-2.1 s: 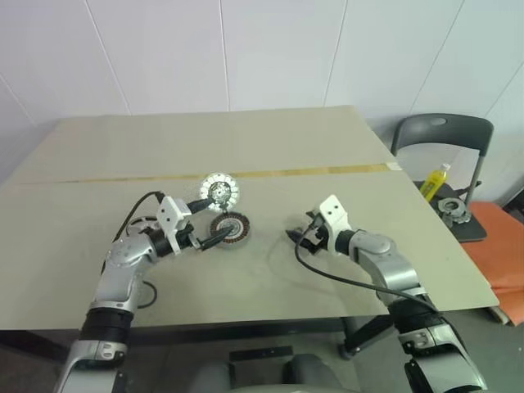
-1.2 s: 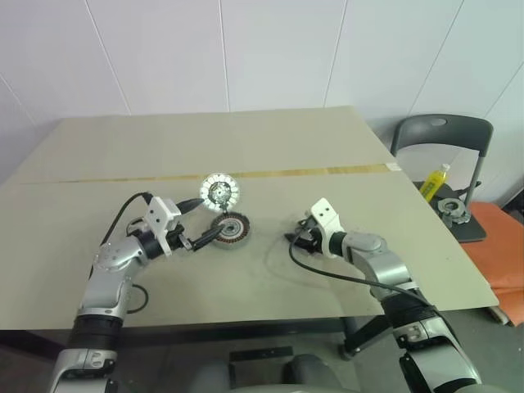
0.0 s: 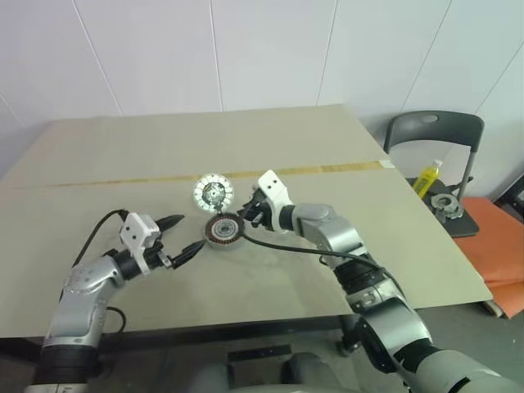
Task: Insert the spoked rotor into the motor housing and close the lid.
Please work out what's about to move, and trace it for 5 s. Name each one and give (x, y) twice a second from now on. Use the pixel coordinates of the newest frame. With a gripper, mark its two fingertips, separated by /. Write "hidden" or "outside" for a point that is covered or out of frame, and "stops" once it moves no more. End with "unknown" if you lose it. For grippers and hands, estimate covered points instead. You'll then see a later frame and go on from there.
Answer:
right gripper: (237, 213)/(242, 209) (223, 225)/(227, 221) (215, 229)/(219, 224) (212, 230)/(216, 226) (210, 234)/(214, 229) (210, 234)/(214, 230) (212, 233)/(216, 229) (210, 233)/(214, 229) (209, 234)/(214, 227) (207, 234)/(214, 221) (211, 231)/(215, 225)

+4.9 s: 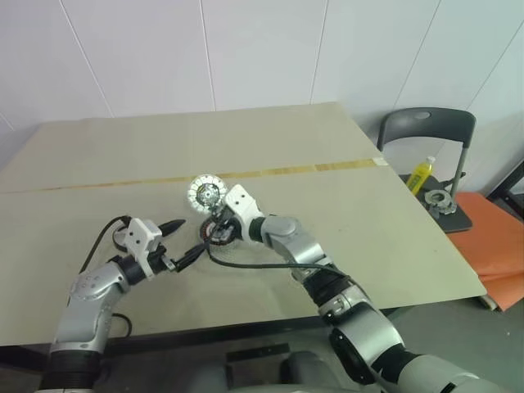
spoked rotor: (134, 237) (134, 237) (134, 237) (134, 237) (134, 237) (135, 236) (142, 230) (169, 217) (192, 216) (206, 217) (218, 219)
left gripper: (186, 220)/(206, 244) (185, 220)/(206, 244) (184, 221)/(206, 244) (170, 222)/(186, 240) (151, 226)/(156, 236) (137, 220)/(136, 228) (142, 226)/(141, 231) (167, 215)/(166, 220) (190, 213)/(188, 218) (204, 214)/(202, 219) (215, 216)/(213, 221)
right gripper: (211, 231)/(215, 224) (212, 233)/(215, 228) (211, 234)/(214, 230) (214, 229)/(216, 225) (220, 229)/(221, 226) (221, 229)/(222, 227) (232, 227)/(233, 224) (248, 229)/(248, 226) (253, 233)/(253, 231) (255, 237)/(255, 234) (255, 237)/(255, 235)

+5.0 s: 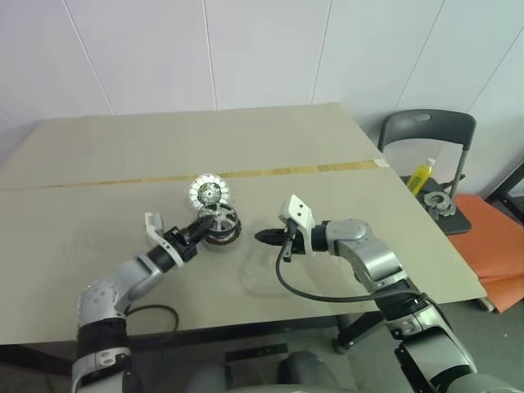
left gripper: (215, 216)/(213, 221) (219, 215)/(217, 221) (218, 215)/(216, 221) (219, 208)/(215, 228) (217, 211)/(212, 224) (215, 213)/(209, 220) (201, 217)/(199, 220) (205, 185)/(208, 193) (206, 196)/(207, 199) (218, 210)/(219, 214) (219, 211)/(219, 214)
right gripper: (255, 237)/(255, 235) (255, 238)/(255, 236) (255, 237)/(255, 235) (255, 237)/(255, 235) (254, 238)/(254, 236) (254, 239)/(254, 236) (254, 240)/(254, 237) (254, 240)/(254, 237) (252, 233)/(252, 231) (252, 223)/(252, 221) (252, 224)/(252, 222)

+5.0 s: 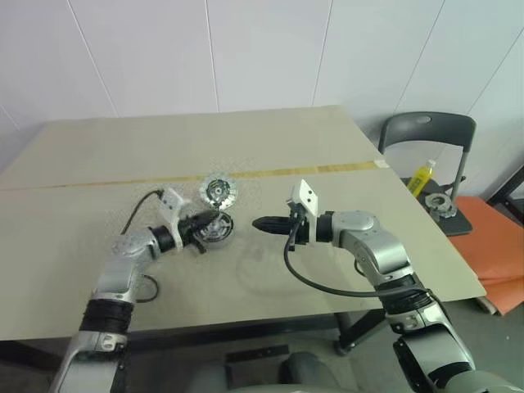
spoked rotor: (213, 227) (211, 227) (212, 228) (211, 228) (210, 228) (211, 225) (213, 222) (213, 223) (207, 235) (207, 238) (212, 222)
round motor housing with copper coils: (213, 230) (211, 230) (212, 230) (211, 230) (210, 231) (211, 228) (213, 226) (213, 227) (207, 237) (207, 241) (212, 225)
round silver motor lid: (218, 191) (216, 191) (217, 191) (216, 191) (215, 192) (224, 190) (232, 189) (234, 191) (242, 209) (245, 212) (250, 215)
left gripper: (219, 211)/(219, 214) (210, 204)/(211, 208) (174, 228)/(174, 231) (175, 226)/(176, 228) (174, 229)/(175, 232) (174, 231)/(174, 234) (173, 234)/(174, 236) stops
right gripper: (252, 224)/(252, 222) (252, 225)/(252, 223) (243, 225)/(243, 223) (221, 237)/(226, 211) (228, 247)/(226, 213) (227, 244)/(225, 211) (227, 241)/(224, 208) (224, 241)/(225, 209) (215, 251)/(215, 219) (210, 256)/(197, 226) (203, 239)/(214, 207)

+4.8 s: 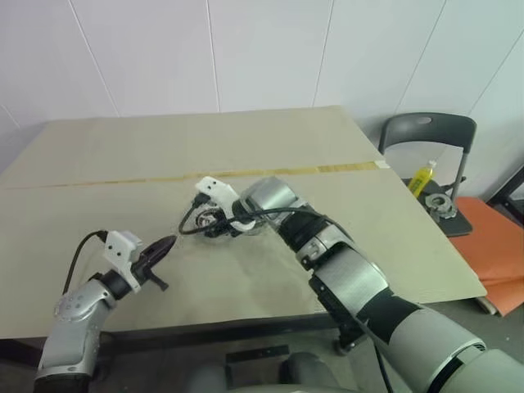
round silver motor lid: (252, 215) (247, 214) (248, 215) (249, 216) (248, 216) (248, 216) (244, 216) (227, 215) (212, 217) (209, 223) (208, 226)
right gripper: (206, 235)/(218, 208) (200, 244)/(208, 205) (204, 218)/(210, 198) (220, 204)/(225, 194) (244, 199)/(247, 192) (269, 194)/(269, 190) (259, 207)/(259, 203) (232, 212)/(233, 208) (214, 212)/(215, 209) (212, 219)/(213, 215) (209, 227)/(215, 217)

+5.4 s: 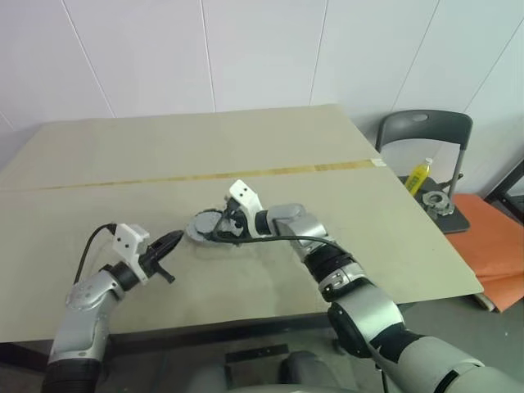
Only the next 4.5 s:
left gripper: (183, 230)/(183, 233) (181, 228)/(181, 231) (180, 227)/(181, 230) (179, 227)/(180, 229) (178, 226)/(179, 229) (178, 226)/(179, 228) (179, 226)/(180, 228) (183, 218)/(184, 220) (203, 190)/(204, 193) (215, 212)/(215, 215)
right gripper: (205, 236)/(222, 212) (198, 237)/(217, 211) (190, 241)/(210, 211) (196, 237)/(213, 210) (199, 233)/(215, 209) (202, 228)/(218, 208) stops

